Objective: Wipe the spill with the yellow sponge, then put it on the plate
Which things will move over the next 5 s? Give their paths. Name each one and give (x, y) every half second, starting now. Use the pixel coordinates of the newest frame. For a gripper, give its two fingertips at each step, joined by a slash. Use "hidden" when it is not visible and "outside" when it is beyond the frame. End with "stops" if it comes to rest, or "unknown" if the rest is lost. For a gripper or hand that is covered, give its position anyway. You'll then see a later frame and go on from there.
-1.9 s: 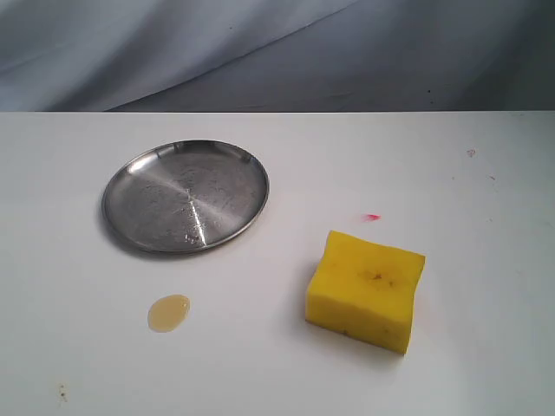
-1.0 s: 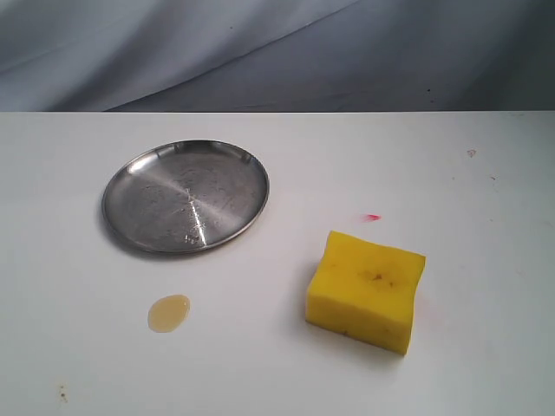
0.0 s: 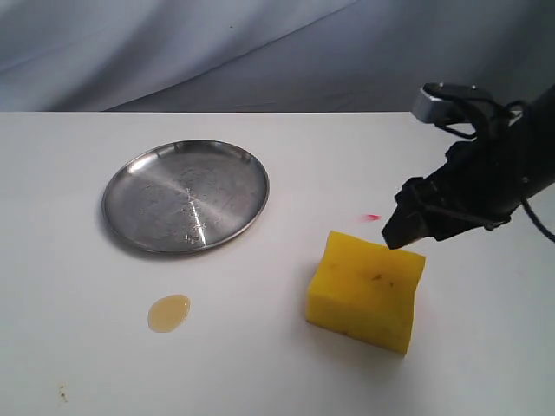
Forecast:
yellow sponge: (365, 291) (365, 291) (368, 290) (176, 303) (166, 297) (265, 283) (265, 290) (166, 320) (196, 300) (344, 273) (395, 285)
robot's right gripper: (387, 238)/(428, 232) (367, 286)/(420, 281) (375, 288)/(391, 288) (154, 287)/(170, 282) (174, 298)/(187, 291) (278, 285)/(288, 278) (339, 281)/(349, 276) (146, 320)/(157, 312) (197, 293)/(205, 284) (356, 274)/(364, 268) (398, 297)/(406, 292)

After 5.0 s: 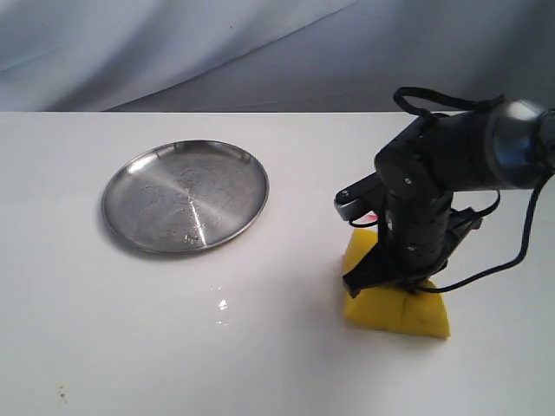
yellow sponge: (395, 285) (150, 343) (214, 311) (369, 281) (408, 296) (256, 291) (152, 159) (174, 138) (191, 175) (195, 183) (196, 183)
robot's right gripper: (398, 297)/(406, 292) (154, 339)/(163, 332) (210, 315)/(217, 307) (387, 286)/(395, 282) (438, 303)/(446, 298) (275, 317)/(283, 312) (156, 146)/(165, 144) (192, 140)/(200, 140) (177, 152)/(226, 154) (223, 96)/(224, 96) (303, 156)/(303, 156)

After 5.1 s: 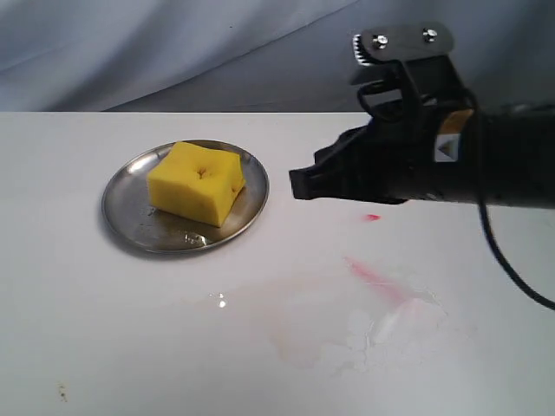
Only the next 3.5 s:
robot's right gripper: (320, 161)/(320, 161) (517, 177)/(517, 177) outside outside stops

